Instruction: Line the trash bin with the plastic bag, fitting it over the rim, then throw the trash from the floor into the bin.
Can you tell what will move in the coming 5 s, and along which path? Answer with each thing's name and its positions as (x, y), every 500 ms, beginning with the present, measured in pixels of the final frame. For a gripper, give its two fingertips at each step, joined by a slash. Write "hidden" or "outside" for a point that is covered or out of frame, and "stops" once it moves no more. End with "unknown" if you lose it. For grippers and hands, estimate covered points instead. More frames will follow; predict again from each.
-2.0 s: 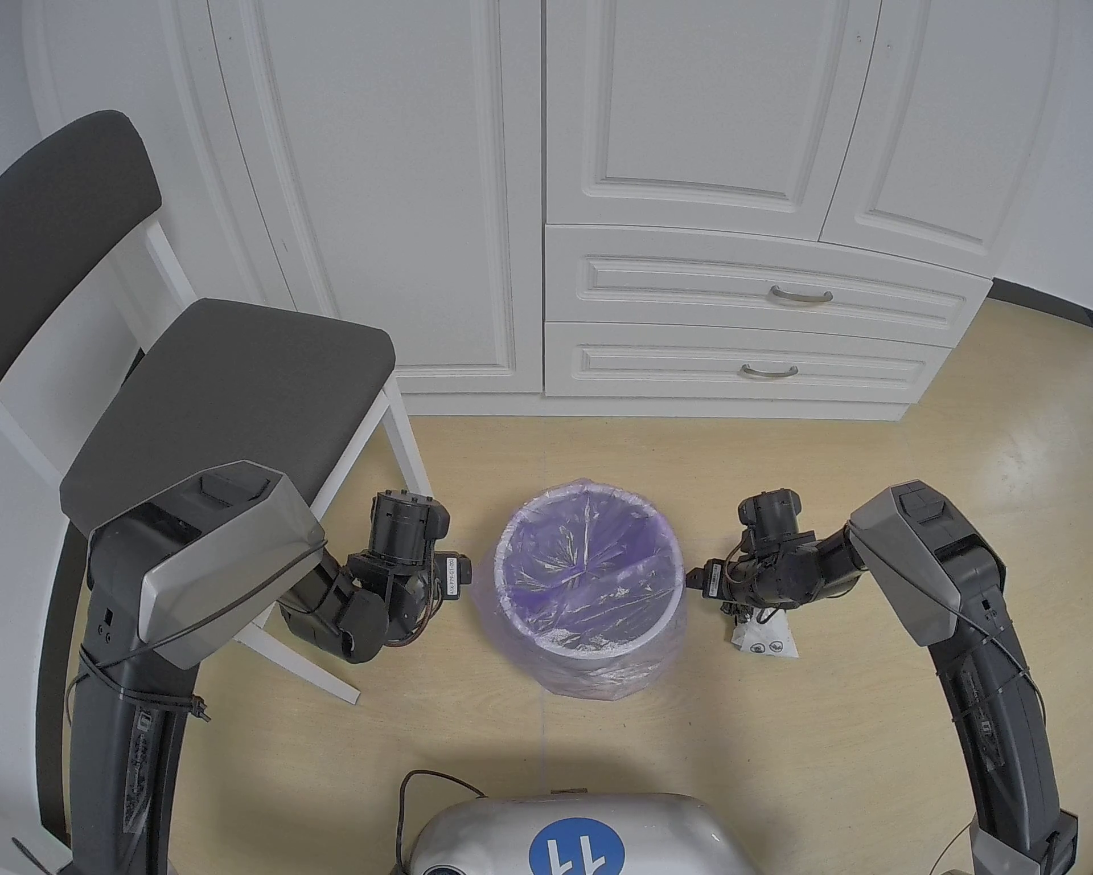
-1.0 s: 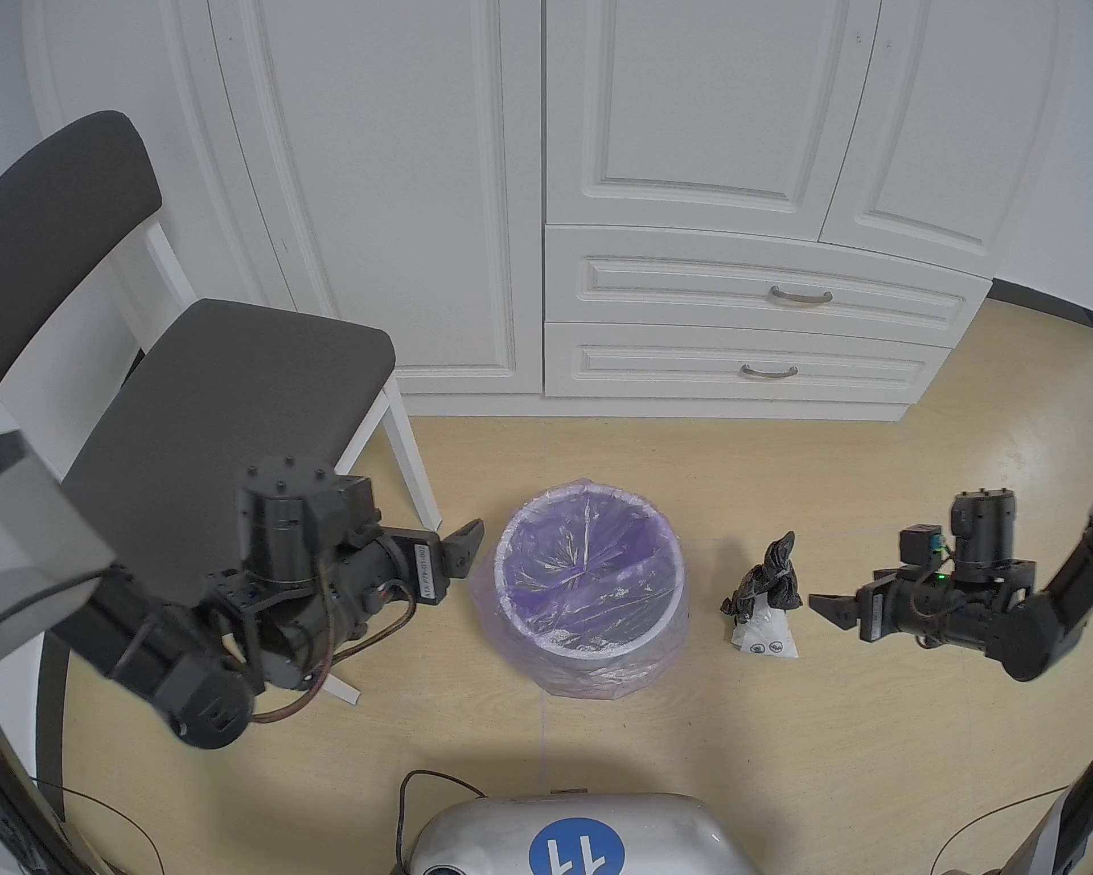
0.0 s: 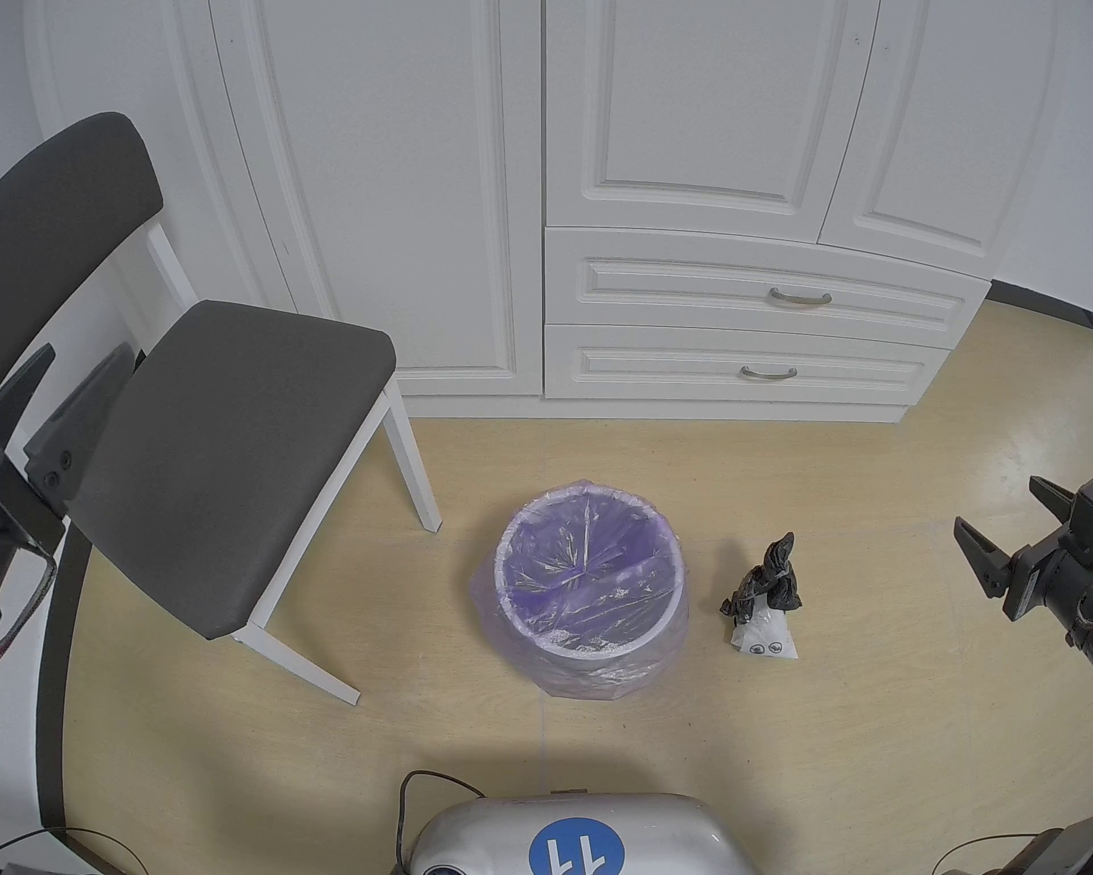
black and white crumpled trash bundle: (763, 600) (763, 600) (763, 600) (763, 600) (763, 600) (763, 600) (762, 598) (772, 586) (811, 533) (703, 546) (595, 558)
robot's left gripper: (48, 354)/(121, 353) (28, 475)/(97, 513) outside/(27, 496) outside/(14, 493) outside/(33, 510) outside/(46, 517) outside/(52, 522) outside/(54, 525) outside/(56, 527) outside/(57, 530) outside/(53, 514)
robot's right gripper: (959, 524)/(1030, 484) (953, 572)/(1024, 526) (921, 420)/(995, 428) (797, 441)/(869, 450) (750, 553)/(806, 557) (747, 565)/(798, 570) (740, 571)/(786, 575) (769, 564)/(773, 564) (801, 510)/(806, 510) (759, 395)/(765, 393) (583, 531)/(590, 527)

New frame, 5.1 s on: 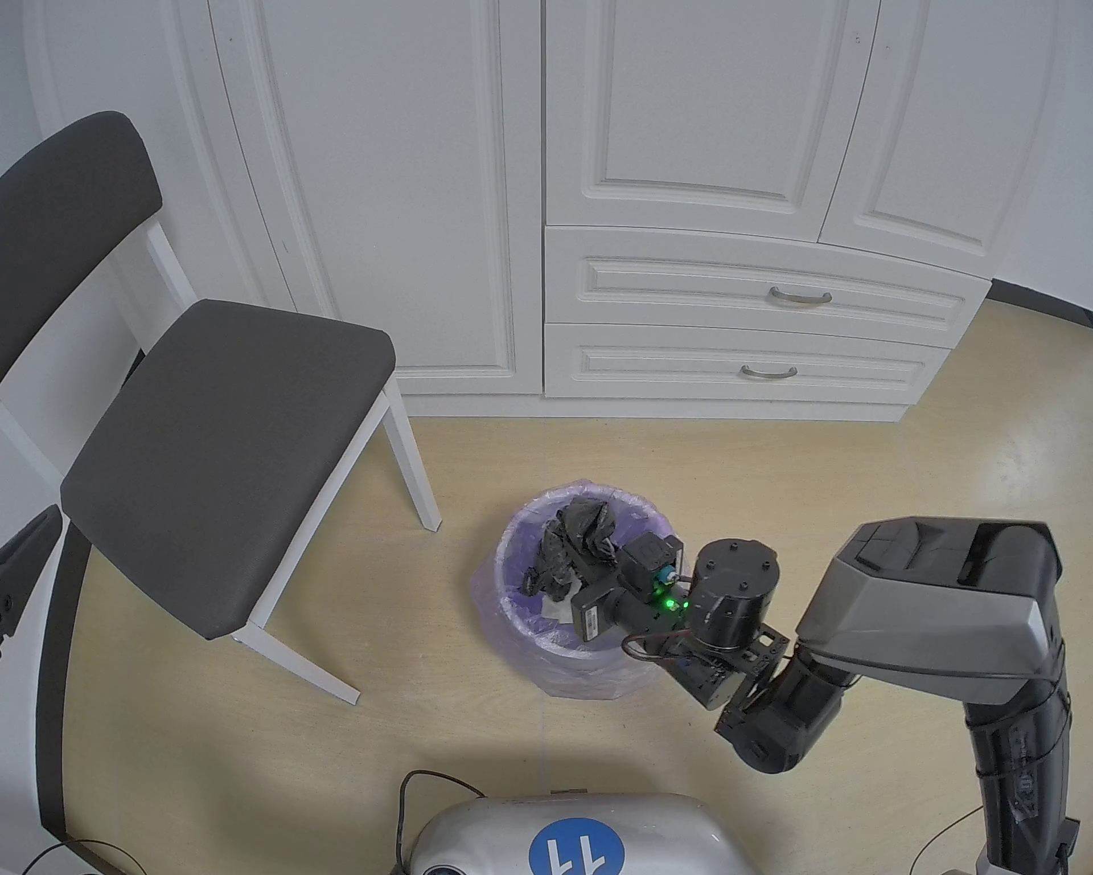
black and white crumpled trash bundle: (574, 561) (577, 542) (593, 547) (600, 545) (607, 544) (614, 560) (606, 561) (614, 520) (610, 501) (584, 528) (586, 552)
robot's left gripper: outside/(52, 514) outside/(53, 516) outside/(51, 513) outside/(54, 517) outside/(52, 515) outside/(47, 490) outside/(46, 494) outside/(54, 505) outside/(60, 513) stops
robot's right gripper: (569, 538)/(575, 534) (573, 513)/(579, 511) (599, 510)/(603, 510) (624, 539)/(627, 538) (611, 516)/(615, 515) (615, 538)/(618, 537) (606, 535)/(610, 534) (623, 481)/(628, 481) (601, 466)/(607, 465) (594, 489)/(600, 488) (584, 520)/(589, 520)

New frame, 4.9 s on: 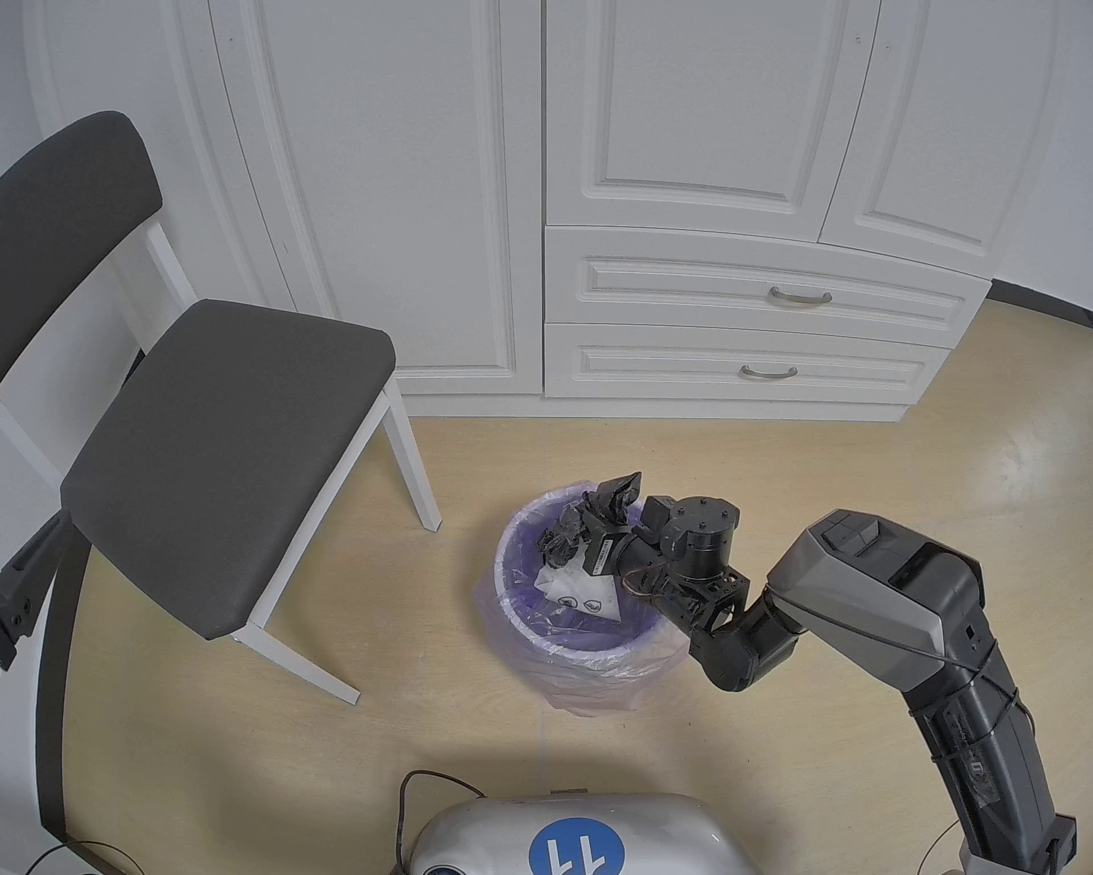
black and white crumpled trash bundle: (584, 550) (596, 561) (596, 566) (584, 562) (584, 562) (584, 562) (584, 562) (584, 562) (584, 562) (583, 559) (585, 578)
robot's right gripper: (587, 515)/(593, 515) (597, 526)/(602, 526) (590, 534)/(613, 532) (571, 528)/(633, 519) (563, 500)/(629, 492) (561, 494)/(617, 489) (590, 497)/(594, 496) (559, 495)/(612, 487) (546, 491)/(609, 487) (578, 489)/(581, 489) (587, 533)/(590, 532)

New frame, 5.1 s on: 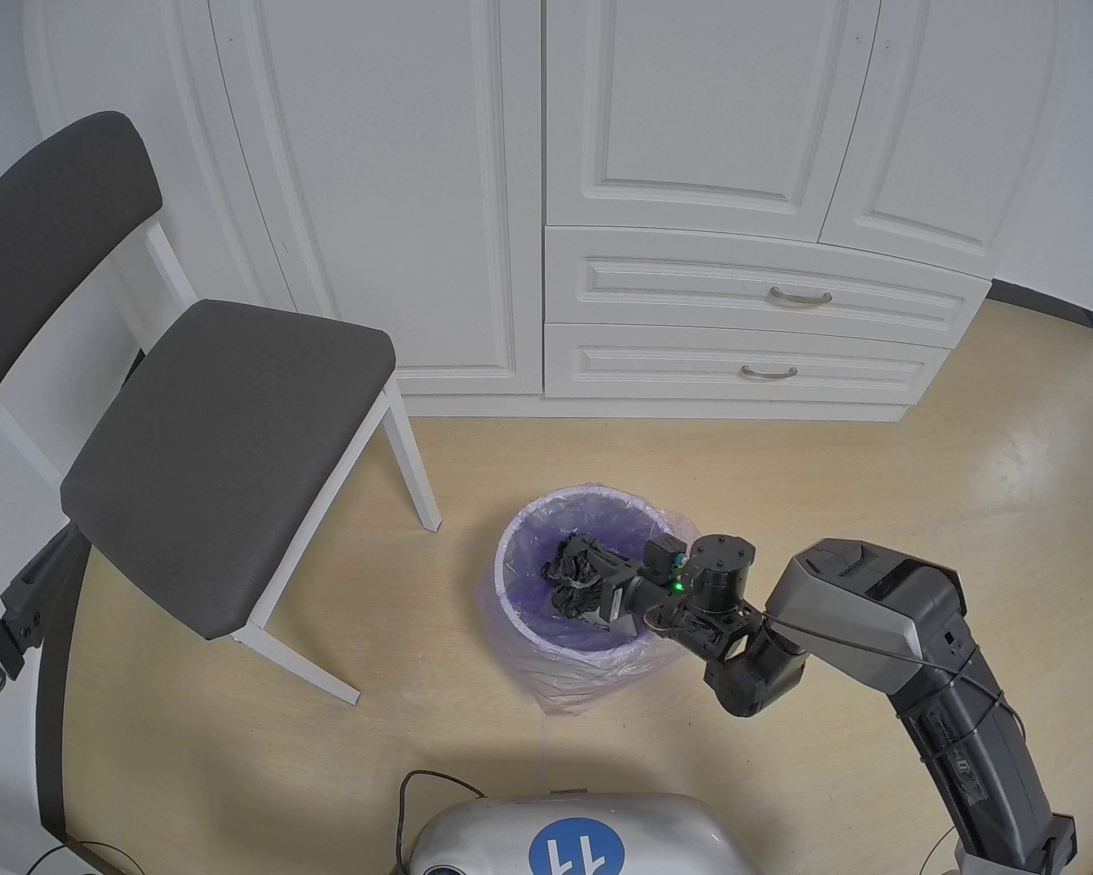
robot's left gripper: outside/(71, 529) outside/(72, 532) outside/(72, 532) outside/(73, 533) outside/(72, 532) outside/(72, 533) outside/(75, 534) outside/(80, 535) (6, 477)/(92, 536) (18, 484)/(106, 545) (11, 470)/(98, 527)
robot's right gripper: (590, 554)/(593, 553) (589, 556)/(592, 555) (590, 553)/(593, 552) (567, 563)/(617, 539) (638, 496)/(687, 470) (731, 483)/(790, 467) (725, 577)/(778, 534) (696, 632)/(743, 592) (683, 594)/(730, 566) (672, 618)/(717, 594) (730, 580)/(765, 548)

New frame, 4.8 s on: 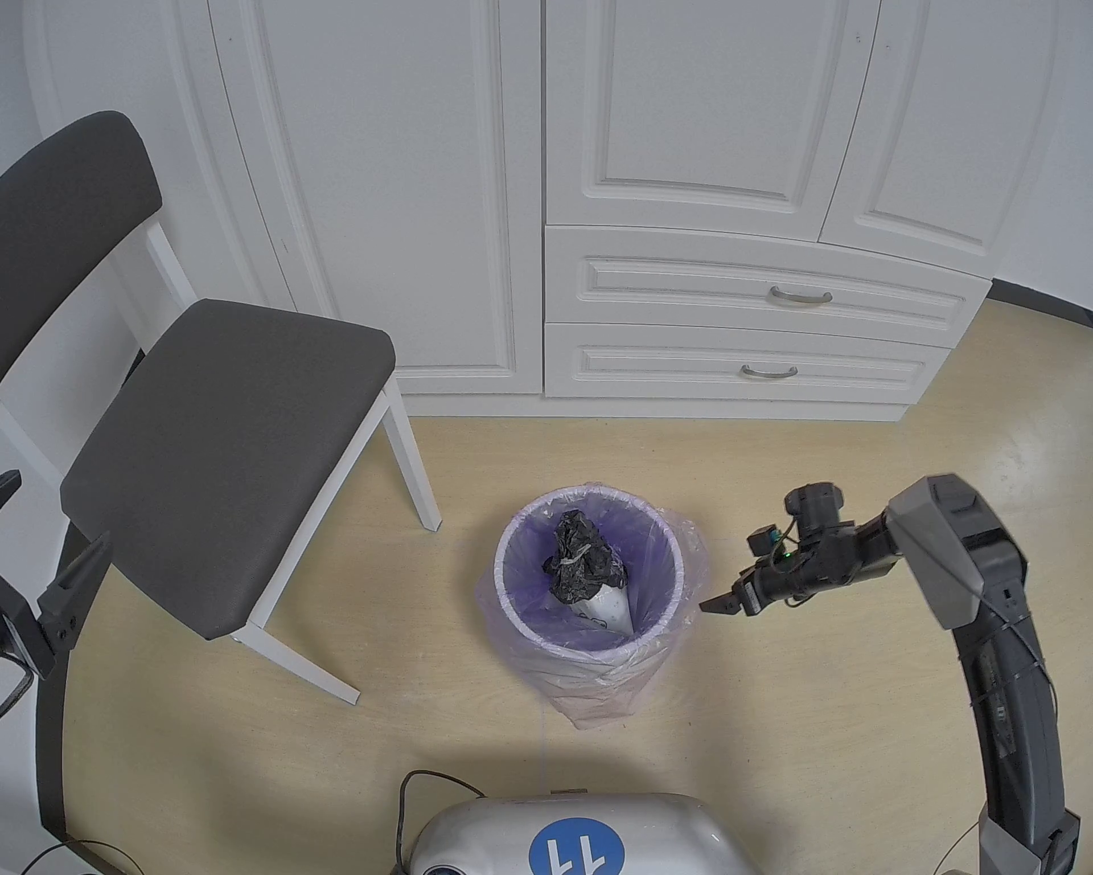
robot's left gripper: (17, 480)/(105, 539) (7, 466)/(93, 521) (9, 468)/(96, 525) (16, 472)/(103, 531) (17, 474)/(105, 533) (13, 466)/(100, 526) outside/(41, 426) outside stops
robot's right gripper: (703, 606)/(741, 576) (726, 536)/(770, 520) (682, 604)/(730, 585) (658, 610)/(706, 594) (702, 608)/(750, 586) (776, 539)/(831, 524) (936, 381)/(998, 400) (1047, 224)/outside outside stops

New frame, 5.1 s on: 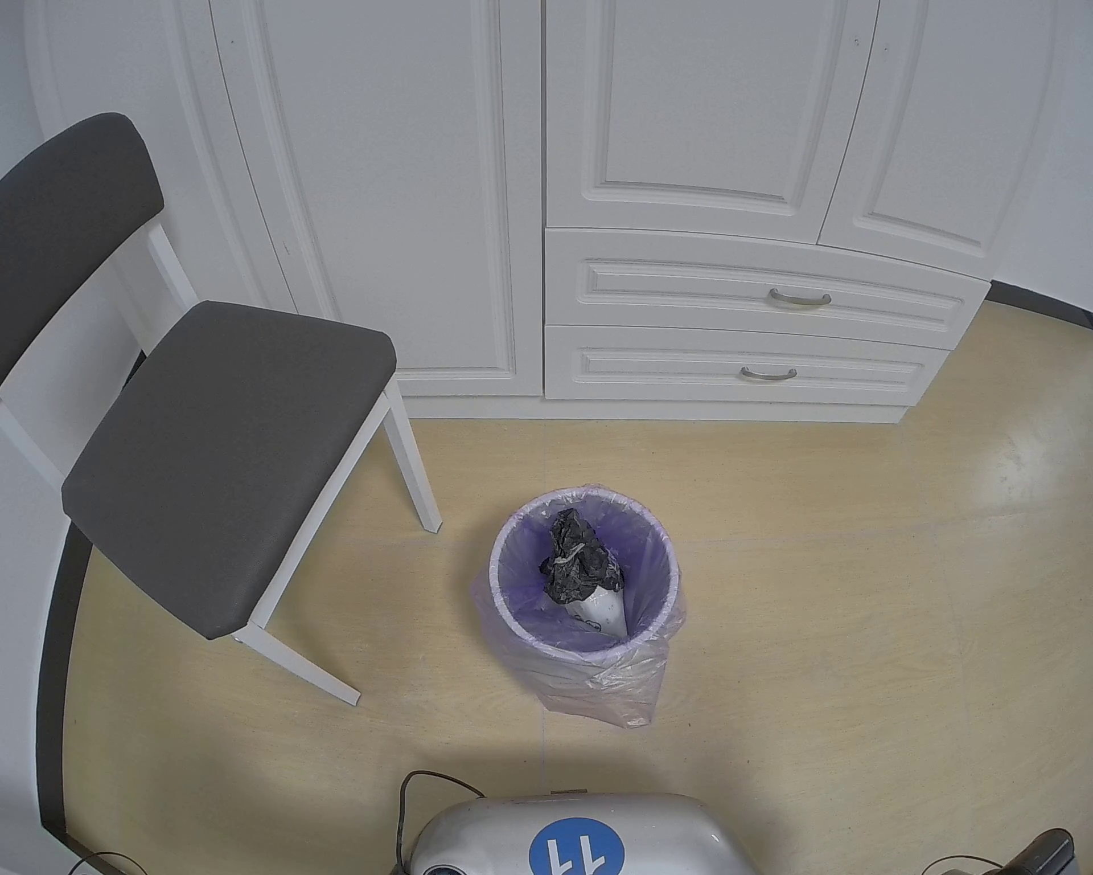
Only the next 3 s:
robot's left gripper: outside outside outside outside outside/(37, 705) (25, 721)/(106, 758) (31, 727)/(106, 758)
robot's right gripper: outside outside outside outside outside (1092, 671)/outside (1038, 723)/outside

